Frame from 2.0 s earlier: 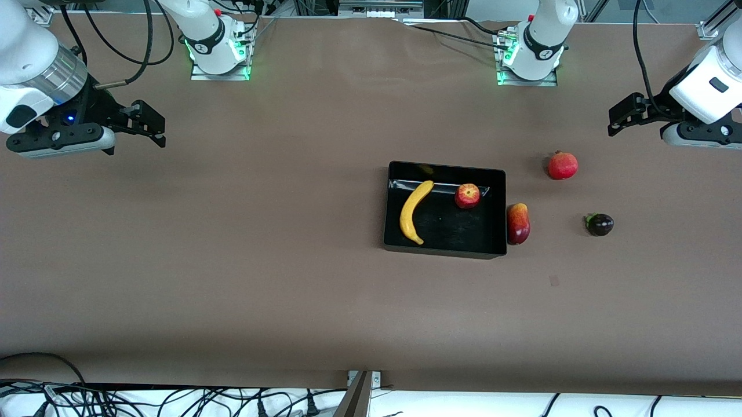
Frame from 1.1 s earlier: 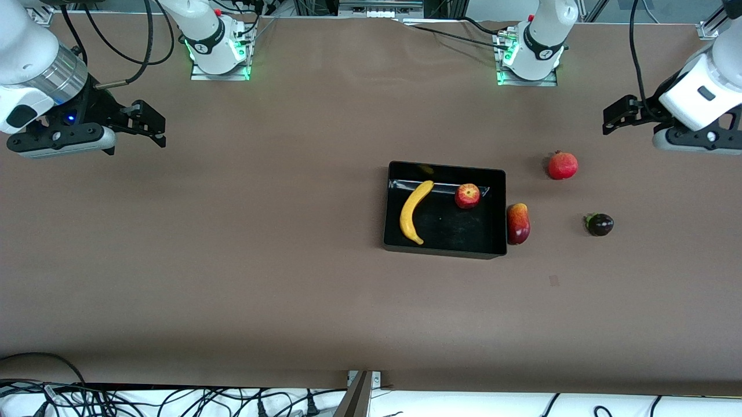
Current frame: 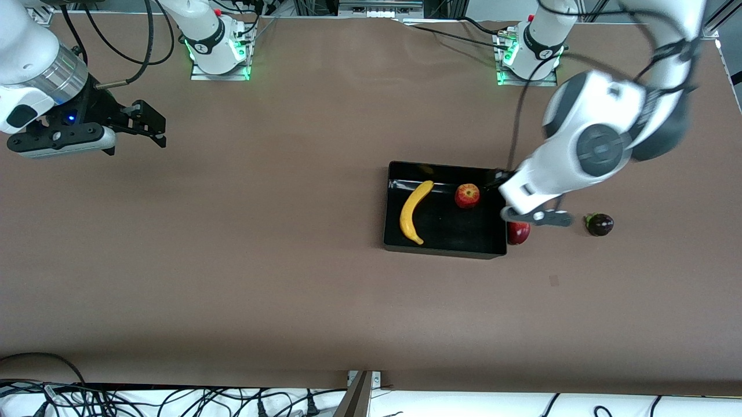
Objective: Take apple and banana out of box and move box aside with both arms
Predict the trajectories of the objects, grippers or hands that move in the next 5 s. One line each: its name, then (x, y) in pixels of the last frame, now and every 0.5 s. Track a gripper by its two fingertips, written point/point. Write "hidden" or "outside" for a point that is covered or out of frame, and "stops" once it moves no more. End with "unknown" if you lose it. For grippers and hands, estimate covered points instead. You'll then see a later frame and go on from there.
red-yellow apple: (467, 196) (467, 196) hidden hidden hidden hidden hidden (534, 184) stops
robot's left gripper: (496, 183)/(534, 187) (468, 195)/(501, 197) (456, 195)/(487, 197) (458, 195)/(479, 197) (472, 192)/(495, 193) (542, 185)/(565, 190) (528, 182)/(548, 188) (524, 181)/(553, 189) (512, 183)/(548, 191) (424, 199)/(457, 201) (401, 207)/(431, 207)
robot's right gripper: (115, 151)/(162, 144) (115, 151)/(162, 144) (118, 151)/(165, 144) (118, 151)/(165, 144) (118, 151)/(165, 144) (120, 151)/(167, 143) (144, 151)/(190, 140) (147, 155)/(193, 144) (148, 158)/(193, 148) stops

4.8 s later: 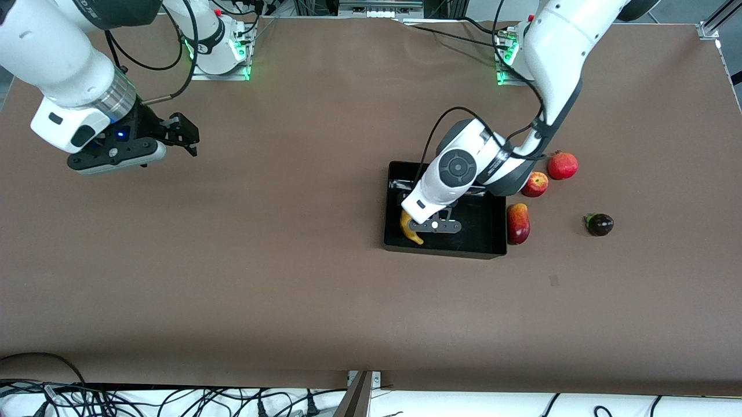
yellow banana: (412, 212) (413, 212) (420, 212) (462, 213) (544, 225) (558, 240) stops
black plastic box: (445, 210) (445, 210) (445, 210) (445, 210) (445, 210) (445, 210) (445, 210) (432, 214) (405, 224) (308, 233) (242, 227)
robot's left gripper: (406, 205)/(437, 206) (398, 210)/(428, 209) (405, 212)/(422, 212) (435, 209)/(446, 208) (532, 230)/(545, 232) (554, 240)/(564, 244) (557, 236)/(585, 247) (604, 211)/(644, 224) (617, 178)/(665, 183) (612, 170)/(658, 172) (612, 165)/(658, 167)
robot's right gripper: (147, 163)/(192, 153) (160, 164)/(204, 153) (168, 163)/(211, 151) (178, 165)/(220, 153) (224, 172)/(262, 163) (342, 176)/(376, 176) (375, 176)/(405, 179) (379, 185)/(390, 186) (356, 202)/(358, 202) (241, 221)/(243, 220) (176, 216)/(178, 215)

